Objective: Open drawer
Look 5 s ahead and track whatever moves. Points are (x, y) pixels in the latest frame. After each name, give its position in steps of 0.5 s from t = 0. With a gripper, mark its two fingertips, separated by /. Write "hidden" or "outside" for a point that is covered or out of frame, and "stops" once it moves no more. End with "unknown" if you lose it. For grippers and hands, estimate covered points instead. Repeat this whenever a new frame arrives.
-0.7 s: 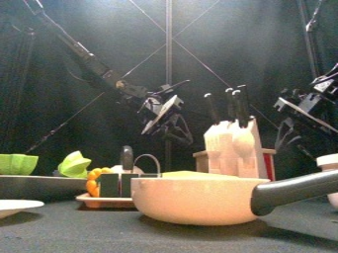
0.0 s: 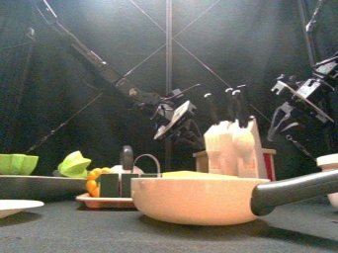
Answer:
red drawer with wooden knob: (245, 170) (245, 170) (245, 170) (245, 170) (245, 170) (247, 170) (250, 170) (259, 170) (268, 169) (274, 169) (278, 168)
right gripper: (269, 140)/(274, 137) (265, 146)/(273, 150) (260, 154)/(270, 163) (256, 163)/(265, 171) (257, 168)/(263, 173) (260, 171)/(264, 173) (263, 172)/(266, 174) (270, 172)/(274, 175) (278, 173)/(282, 176) (283, 174)/(287, 176) (288, 174)/(292, 176)

